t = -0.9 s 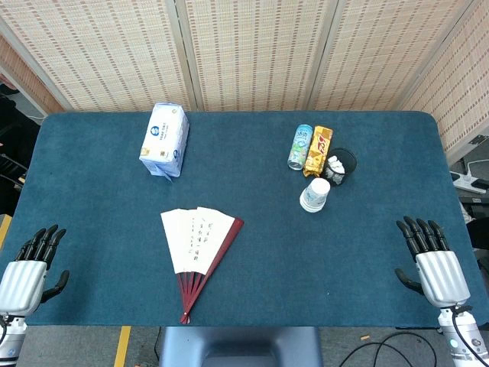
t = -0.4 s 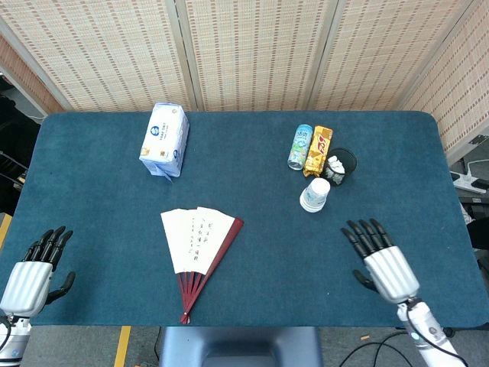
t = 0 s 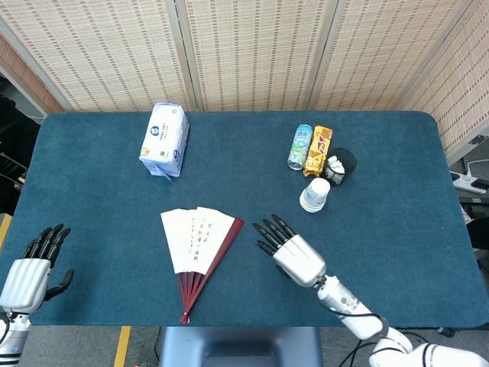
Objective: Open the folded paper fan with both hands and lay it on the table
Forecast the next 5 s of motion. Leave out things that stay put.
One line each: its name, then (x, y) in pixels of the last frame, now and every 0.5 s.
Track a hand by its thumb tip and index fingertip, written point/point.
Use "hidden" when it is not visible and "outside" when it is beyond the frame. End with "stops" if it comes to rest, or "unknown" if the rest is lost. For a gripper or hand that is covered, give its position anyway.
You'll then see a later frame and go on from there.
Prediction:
white paper fan with dark red ribs: (197, 252) (197, 252) (197, 251) (196, 249) (194, 242) (189, 224) (178, 212) (165, 215) (162, 215) (160, 215) (163, 211)
left robot hand: (72, 270)/(70, 229) (64, 269)/(60, 227) (62, 269)/(57, 227) (59, 269)/(53, 228) (67, 267)/(62, 228) (106, 258)/(103, 230) (139, 244)/(136, 222) (152, 229)/(150, 207) (163, 226)/(161, 204) (162, 223)/(159, 200) (153, 219)/(151, 196)
right robot hand: (277, 266)/(258, 242) (231, 260)/(221, 249) (214, 258)/(206, 250) (207, 257)/(200, 249) (204, 247)/(196, 237) (198, 223)/(193, 207) (188, 207)/(184, 189) (176, 209)/(172, 193) (175, 210)/(171, 194) (173, 212)/(169, 197) (177, 209)/(174, 195)

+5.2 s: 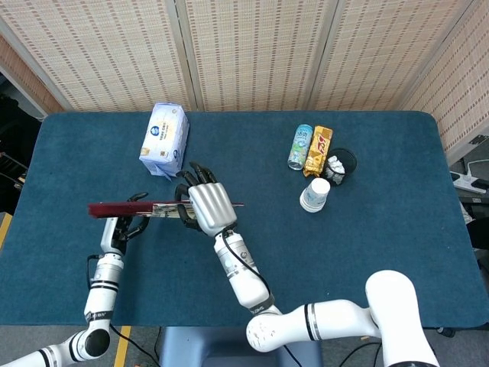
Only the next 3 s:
white paper fan with dark red ribs: (165, 209) (178, 199) (180, 201) (187, 203) (191, 190) (205, 213) (228, 229)
left robot hand: (148, 217)/(147, 194) (112, 199)/(108, 190) (105, 199)/(101, 189) (109, 196)/(105, 187) (110, 196)/(106, 188) (121, 225)/(119, 203) (116, 239)/(106, 205)
right robot hand: (180, 206)/(178, 193) (213, 193)/(211, 180) (223, 195)/(221, 182) (231, 201)/(226, 189) (244, 211)/(232, 196) (258, 235)/(248, 219) (274, 261)/(255, 239)

